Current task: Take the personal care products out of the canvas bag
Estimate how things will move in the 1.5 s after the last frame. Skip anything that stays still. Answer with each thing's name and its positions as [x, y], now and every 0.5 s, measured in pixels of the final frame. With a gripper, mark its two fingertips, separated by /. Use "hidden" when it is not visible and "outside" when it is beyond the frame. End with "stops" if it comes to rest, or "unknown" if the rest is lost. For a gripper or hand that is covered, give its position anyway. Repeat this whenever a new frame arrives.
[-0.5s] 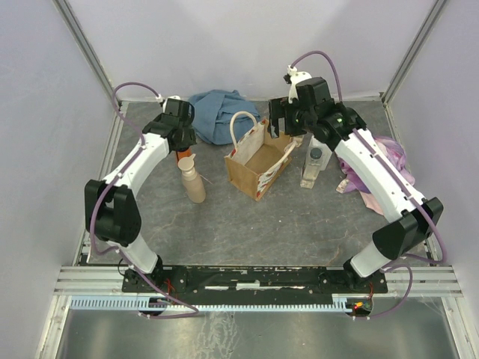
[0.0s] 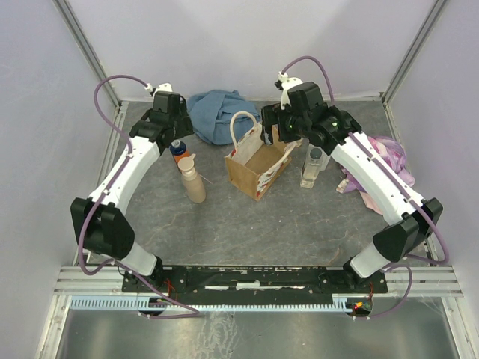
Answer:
robot's left gripper: [169, 133]/[188, 127] [170, 125]/[192, 120] [162, 139]/[188, 132] [161, 142]/[187, 135]
robot's right gripper: [262, 136]/[288, 130] [265, 141]/[292, 134] [312, 137]/[340, 137] [319, 137]/[347, 139]

